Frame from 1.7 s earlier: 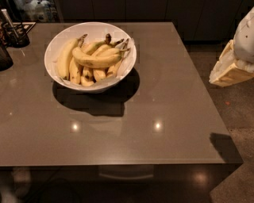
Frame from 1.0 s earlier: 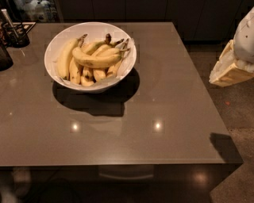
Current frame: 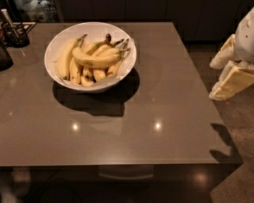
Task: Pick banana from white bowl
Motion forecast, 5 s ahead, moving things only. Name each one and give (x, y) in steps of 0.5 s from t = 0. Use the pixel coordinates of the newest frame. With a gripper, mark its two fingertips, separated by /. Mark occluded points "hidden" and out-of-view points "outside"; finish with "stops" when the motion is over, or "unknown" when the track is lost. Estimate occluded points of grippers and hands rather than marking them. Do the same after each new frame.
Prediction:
robot gripper: (212, 97)/(212, 65) (221, 110)/(217, 47) (212, 105)/(210, 39) (196, 91)/(196, 37) (179, 77)/(183, 35) (162, 73)/(164, 33) (145, 70)/(146, 31) (131, 66)/(132, 28) (117, 66)/(118, 30) (102, 66)/(102, 35) (98, 67)/(99, 39)

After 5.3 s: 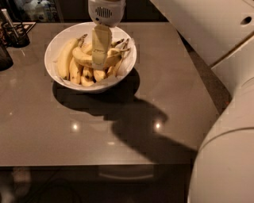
yellow banana: (96, 59) (96, 59) (96, 59) (96, 59) (96, 59) (96, 59) (96, 59) (94, 58) (91, 54) (88, 50) (83, 45)
robot gripper: (98, 68)/(100, 42) (94, 69)/(97, 44) (91, 71)/(95, 46) (89, 72)/(93, 48) (90, 71)/(93, 49) (91, 71)/(94, 51) (92, 68)/(94, 55) (92, 66)/(94, 55) (90, 63)/(92, 51) (87, 60)/(89, 47) (85, 56)/(87, 42)

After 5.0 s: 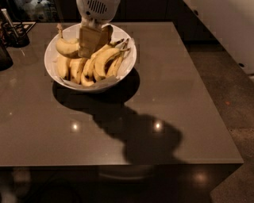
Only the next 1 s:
yellow banana: (83, 45) (87, 47) (95, 54)
robot gripper: (85, 56)/(87, 42) (88, 58)/(90, 44) (94, 66)/(96, 51)

